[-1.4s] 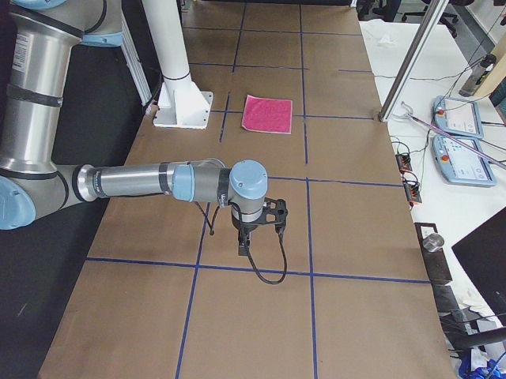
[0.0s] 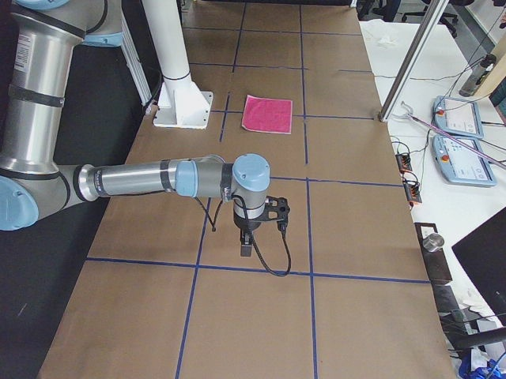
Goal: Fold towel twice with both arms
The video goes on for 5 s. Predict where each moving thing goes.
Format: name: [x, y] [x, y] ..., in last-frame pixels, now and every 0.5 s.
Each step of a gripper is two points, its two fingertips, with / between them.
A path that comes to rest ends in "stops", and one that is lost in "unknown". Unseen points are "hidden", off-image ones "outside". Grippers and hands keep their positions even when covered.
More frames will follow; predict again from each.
robot's left gripper: outside outside outside [272, 9]/[273, 13] [273, 33]/[277, 37] [268, 61]/[273, 65] [264, 70]/[271, 75] [264, 71]/[270, 77] [262, 73]/[269, 78] [254, 80]/[261, 85] [244, 90]/[250, 96]
robot's right gripper: [247, 226]/[246, 252] [249, 214]/[249, 240] [256, 185]/[258, 209] [262, 149]/[259, 170] [253, 119]/[247, 136] [246, 109]/[238, 121] [247, 117]/[238, 128] [247, 121]/[240, 130] [243, 126]/[243, 127] stops

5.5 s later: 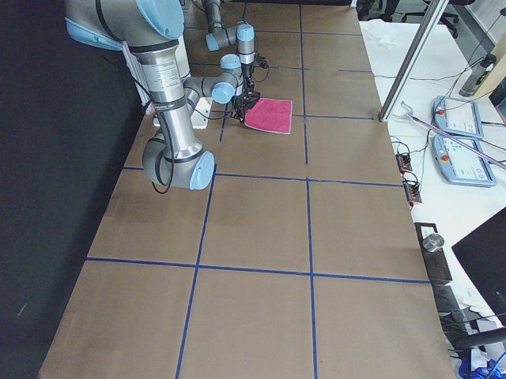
robot's left gripper: [245, 95]/[248, 99] [246, 97]/[247, 97] [246, 97]/[246, 97] [245, 93]/[245, 93] [252, 90]/[252, 90] [265, 94]/[265, 94] [271, 95]/[271, 95] [277, 96]/[277, 96] [281, 96]/[281, 96] [281, 97]/[283, 99] [275, 94]/[282, 98]
robot's right gripper: [243, 123]/[243, 123] [243, 122]/[243, 122] [243, 122]/[243, 122] [241, 122]/[241, 122] [251, 119]/[251, 119] [269, 119]/[269, 119] [278, 122]/[278, 122] [284, 123]/[284, 123] [286, 124]/[286, 124] [289, 125]/[285, 128] [289, 116]/[281, 124]

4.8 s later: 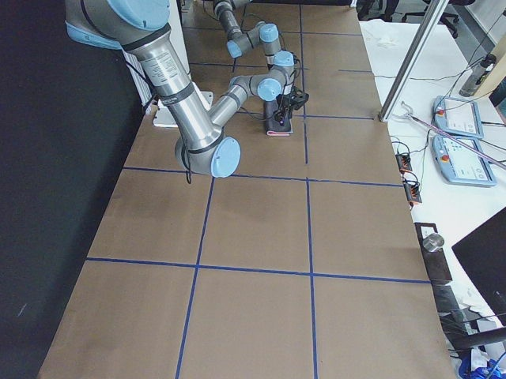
pink and grey towel: [277, 118] [277, 118] [277, 118] [277, 118] [277, 118] [277, 118] [278, 119] [278, 121] [279, 125] [280, 128] [280, 129]
robot's left gripper: [278, 94]/[284, 99] [268, 97]/[275, 100] [263, 99]/[271, 102] [262, 100]/[269, 104] [264, 102]/[267, 103] [267, 101]/[267, 101] [273, 101]/[273, 101] [279, 114]/[279, 114] [277, 123]/[277, 123] [279, 128]/[280, 128] [276, 127]/[282, 131]
robot's right gripper: [289, 119]/[282, 126] [289, 115]/[280, 124] [292, 114]/[281, 127] [292, 116]/[280, 129] [292, 115]/[280, 128] [292, 115]/[280, 128] [295, 115]/[283, 129] [297, 128]/[286, 143] [296, 134]/[285, 150] [294, 135]/[283, 151] [292, 137]/[280, 153]

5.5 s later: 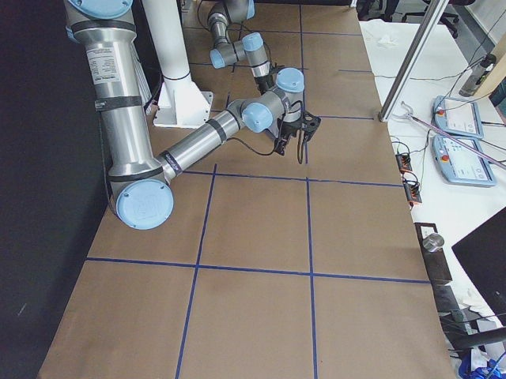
robot's left gripper: [270, 111]/[277, 116] [275, 82]/[279, 88] [277, 49]/[277, 56] [275, 14]/[270, 21] outside outside outside outside outside stops
robot's right gripper: [293, 138]/[282, 154] [292, 149]/[284, 168] [287, 177]/[287, 199] [282, 202]/[286, 226] [276, 211]/[281, 236] [273, 217]/[278, 241] [267, 215]/[272, 240] [265, 215]/[270, 240] [262, 218]/[267, 244] [260, 223]/[263, 249] [261, 224]/[263, 251]

